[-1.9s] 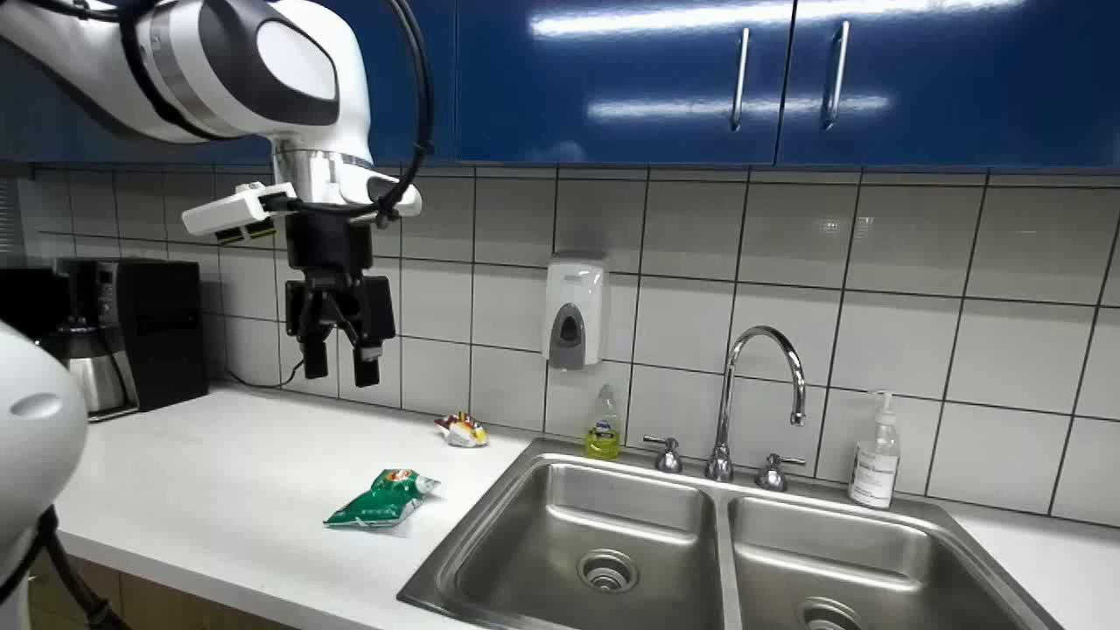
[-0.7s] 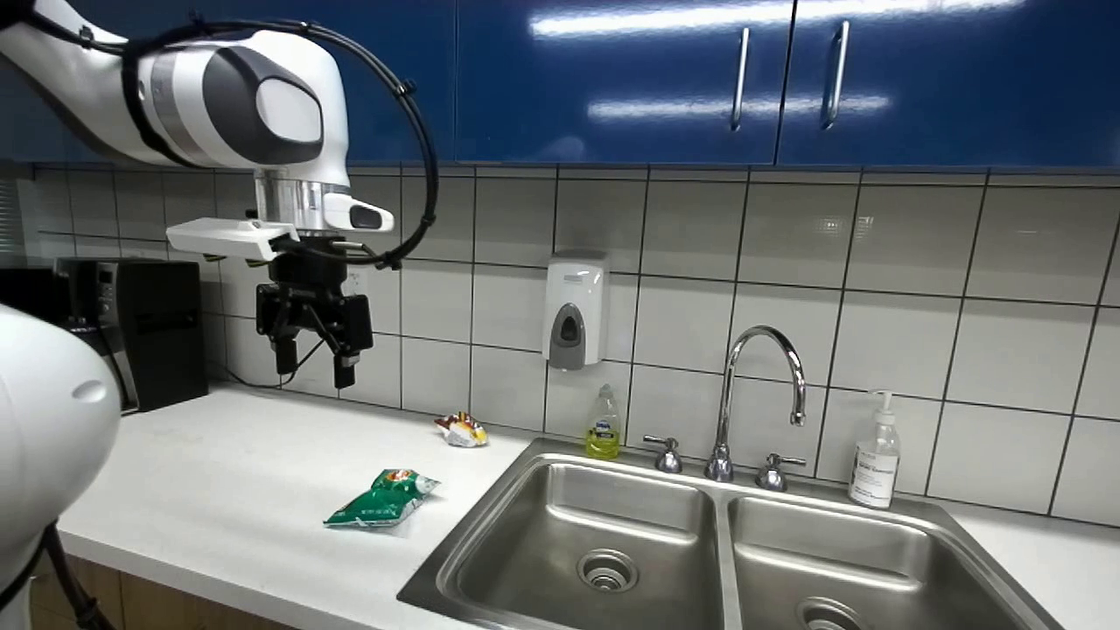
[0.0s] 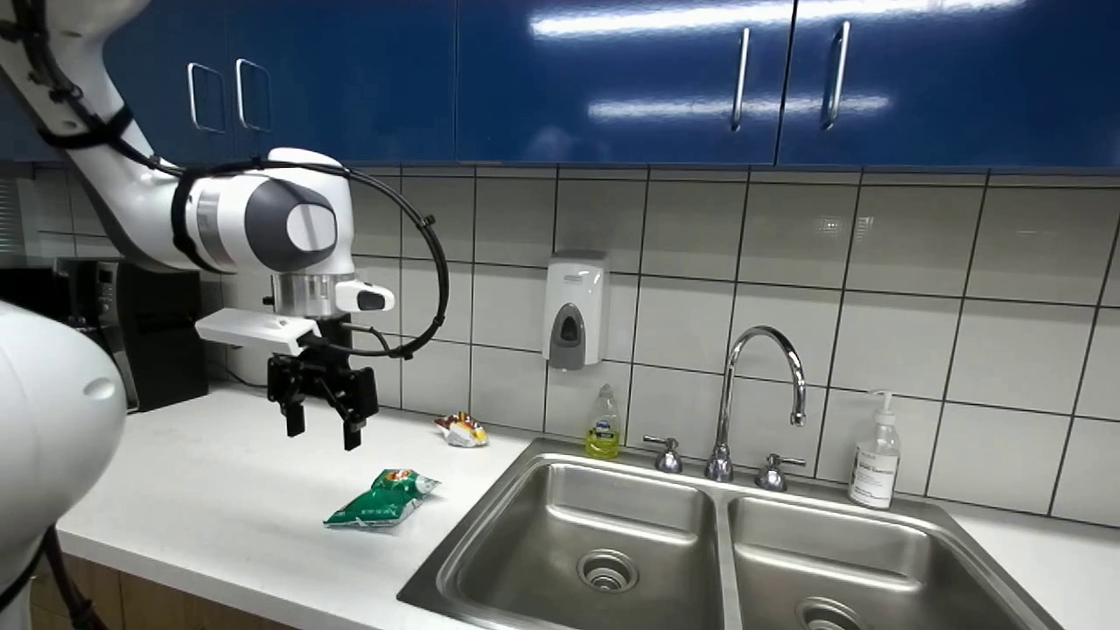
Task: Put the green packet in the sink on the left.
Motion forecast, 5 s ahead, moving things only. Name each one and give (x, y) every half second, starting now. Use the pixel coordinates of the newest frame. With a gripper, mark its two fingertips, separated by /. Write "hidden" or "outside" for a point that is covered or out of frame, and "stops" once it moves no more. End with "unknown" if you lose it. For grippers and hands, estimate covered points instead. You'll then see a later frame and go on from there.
green snack packet: (383, 500) (383, 500) (383, 500) (383, 500) (383, 500) (385, 500) (387, 498) (391, 490) (395, 482) (402, 463) (431, 449)
gripper: (353, 444)/(297, 434) (363, 471)/(307, 464) (382, 473)/(328, 469) (394, 480)/(344, 475) (403, 488)/(355, 484) (408, 493)/(370, 489) (400, 492)/(388, 490) (398, 481)/(396, 481) (398, 476)/(397, 476) (406, 455)/(405, 455) (431, 437)/(430, 437)

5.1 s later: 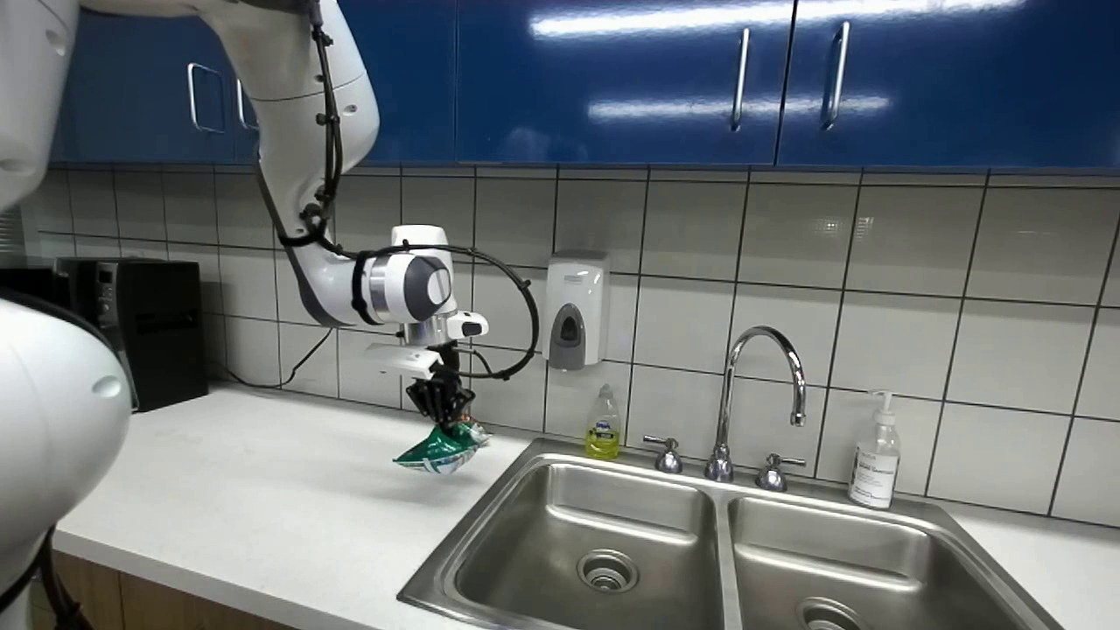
green snack packet: (441, 448) (500, 463) (533, 501) (563, 540) (590, 579) (591, 608) (595, 612) stops
gripper: (446, 439)/(444, 439) (504, 455)/(503, 455) (557, 473)/(556, 472) (583, 509)/(582, 508) (590, 569)/(589, 568) (591, 607)/(590, 606) (597, 610)/(593, 607) (609, 600)/(583, 581) (602, 557)/(556, 539) (584, 531)/(532, 518) (548, 511)/(492, 500)

